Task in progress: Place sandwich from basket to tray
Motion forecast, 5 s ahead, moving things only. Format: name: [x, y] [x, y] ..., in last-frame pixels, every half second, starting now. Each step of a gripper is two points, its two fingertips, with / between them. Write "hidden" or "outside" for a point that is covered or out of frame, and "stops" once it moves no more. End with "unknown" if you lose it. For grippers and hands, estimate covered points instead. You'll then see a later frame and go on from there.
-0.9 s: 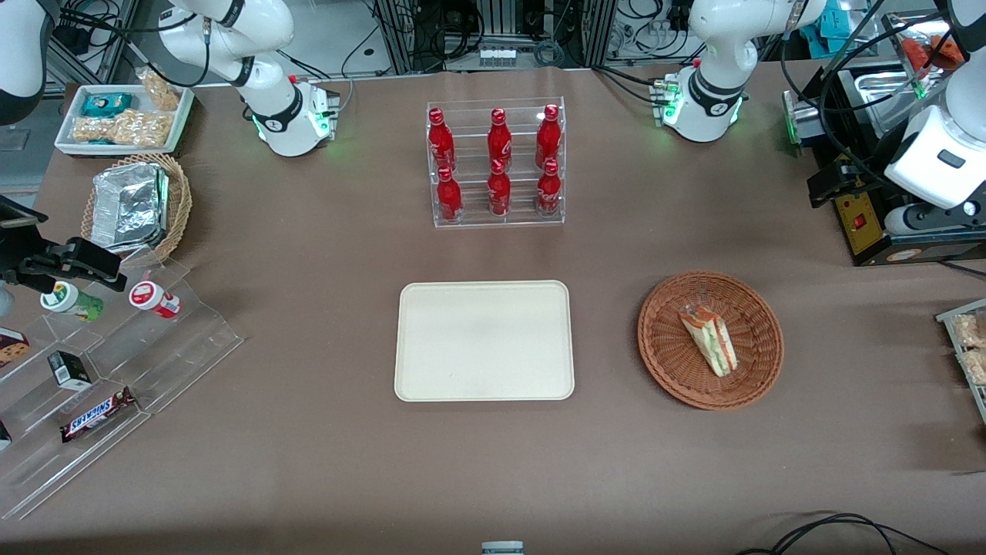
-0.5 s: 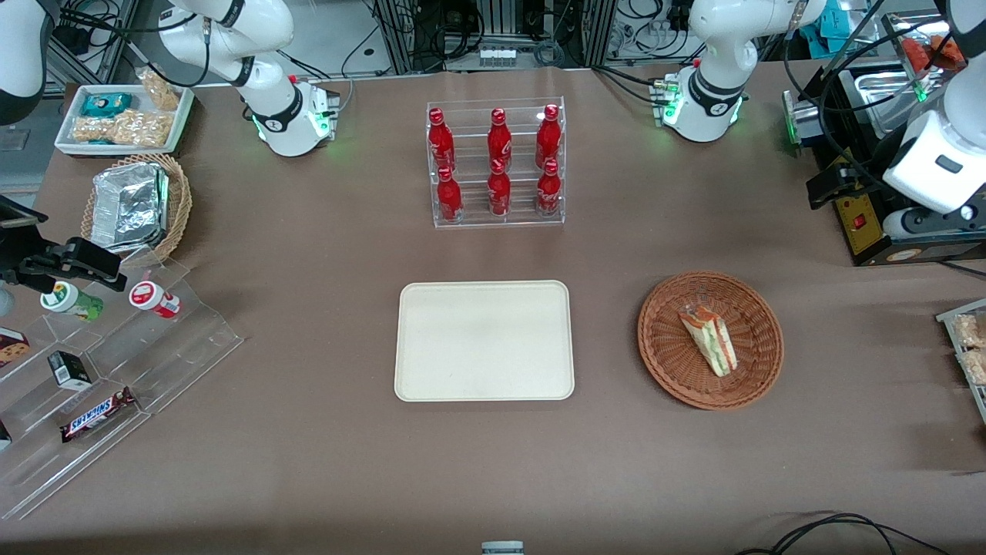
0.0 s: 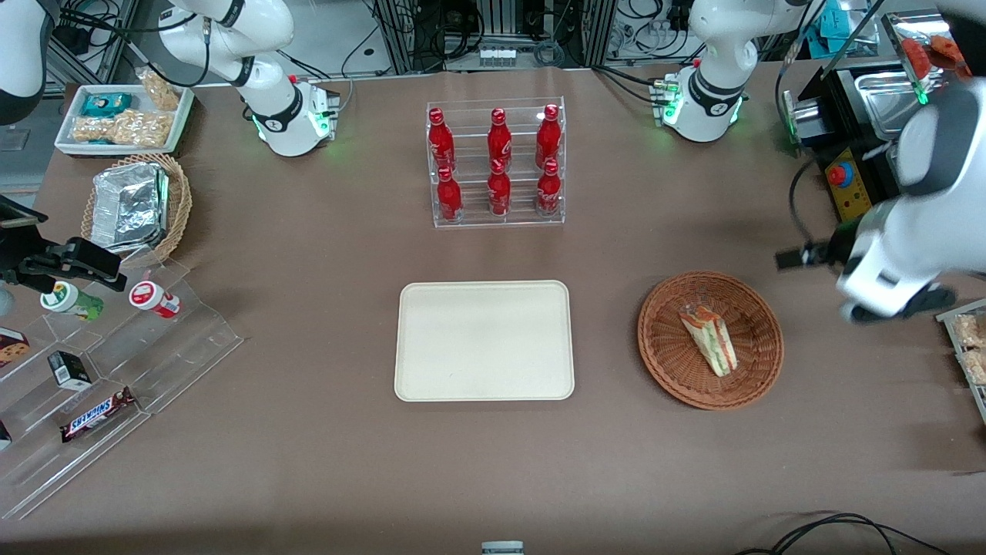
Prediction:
wrapped triangular sandwich: [709, 341] [709, 341] [709, 341] [711, 342] hidden hidden hidden [500, 333] stops
right gripper: [855, 316]/[921, 307] [798, 366]/[844, 345] [754, 371]/[793, 346] [733, 364]/[764, 340] [664, 350]/[688, 334] [579, 335]/[599, 328] [516, 339]/[533, 337] [496, 359]/[515, 358] [500, 359]/[539, 355] [585, 337]/[641, 331] [718, 305]/[779, 298]

